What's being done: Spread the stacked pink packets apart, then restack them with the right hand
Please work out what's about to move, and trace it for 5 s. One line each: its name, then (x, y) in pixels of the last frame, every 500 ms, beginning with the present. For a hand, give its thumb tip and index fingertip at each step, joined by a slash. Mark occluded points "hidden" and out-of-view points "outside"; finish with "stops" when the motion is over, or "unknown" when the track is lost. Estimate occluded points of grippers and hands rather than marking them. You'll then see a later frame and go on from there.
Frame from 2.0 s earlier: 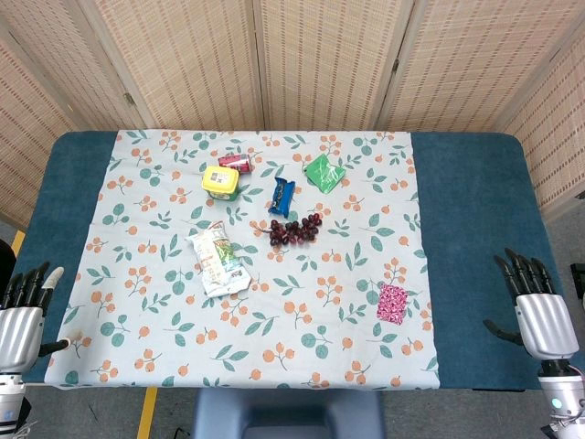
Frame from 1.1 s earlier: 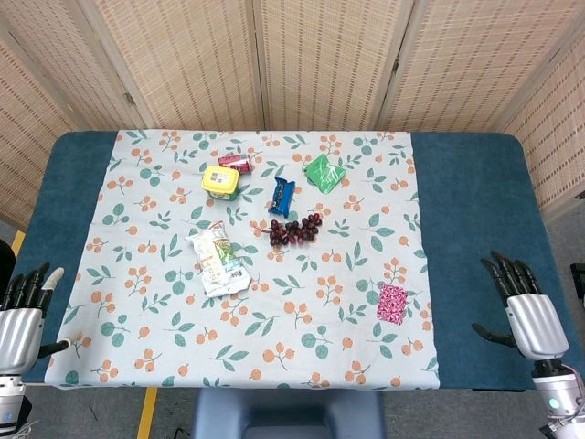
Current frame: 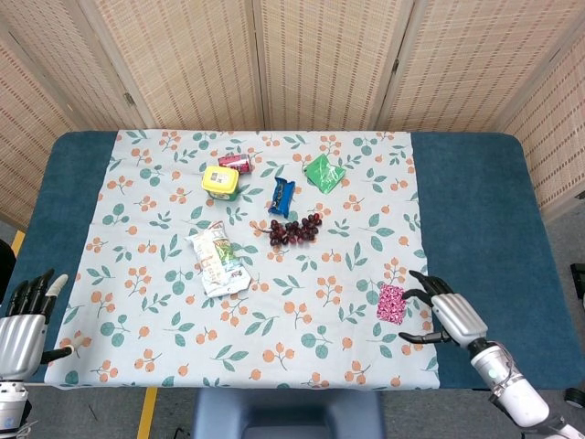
pink patterned packet: (392, 304) (391, 304) (391, 304) (387, 303) (386, 303) (386, 303) (371, 304) (368, 305) (366, 305) (357, 306) (351, 306)
pink patterned packet: hidden hidden hidden (390, 305) (389, 305) (389, 305) (382, 305) (381, 305) stops
right robot hand: (399, 334)/(402, 297) (394, 333)/(401, 303) (390, 330)/(400, 304) (379, 326)/(388, 301) (358, 326)/(364, 297) (380, 326)/(389, 300) (362, 329)/(369, 301) (361, 329)/(368, 300) (372, 329)/(381, 302) (359, 330)/(367, 303) (351, 334)/(357, 304)

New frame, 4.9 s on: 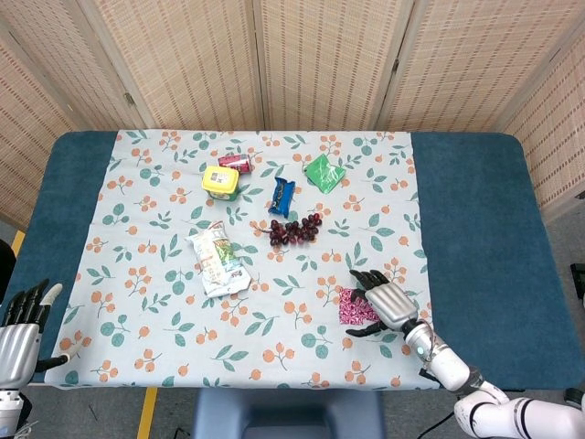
pink patterned packet: (377, 304) (377, 304) (377, 303) (373, 286) (372, 281) (372, 281) (372, 281) (372, 278) (370, 263) stops
right robot hand: (346, 331)/(353, 301) (363, 341)/(369, 312) (368, 357)/(372, 324) (367, 341)/(373, 309) (366, 331)/(373, 301) (364, 324)/(371, 295) (363, 329)/(370, 301) (362, 322)/(372, 298) (363, 312)/(370, 284) (361, 323)/(365, 291) (360, 327)/(361, 288)

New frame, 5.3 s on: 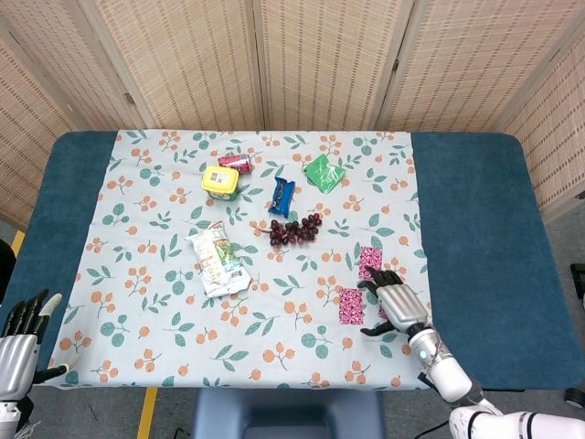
pink patterned packet: (351, 306) (351, 306) (351, 306) (351, 306) (353, 305) (372, 303) (394, 303) stops
right robot hand: (360, 330)/(358, 286) (352, 328)/(349, 286) (349, 327)/(346, 286) (349, 327)/(346, 287) (352, 325)/(348, 287) (370, 322)/(369, 285) (389, 322)/(394, 286) (388, 321)/(394, 286) (387, 321)/(394, 284) (387, 319)/(393, 280) (384, 300)/(388, 260)

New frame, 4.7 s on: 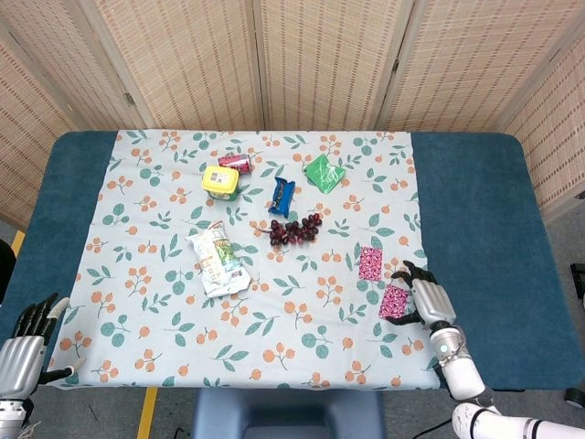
pink patterned packet: (370, 263) (370, 263) (370, 263) (370, 263) (370, 263) (370, 264) (372, 265) (388, 276) (395, 298) (393, 302) (393, 302)
right robot hand: (386, 317)/(391, 277) (382, 289)/(386, 249) (372, 284)/(375, 246) (367, 282)/(370, 244) (365, 282)/(369, 245) (367, 283)/(370, 247) (368, 282)/(371, 249) (383, 294)/(389, 261) (392, 314)/(397, 281) (388, 318)/(394, 286) (389, 319)/(396, 283)

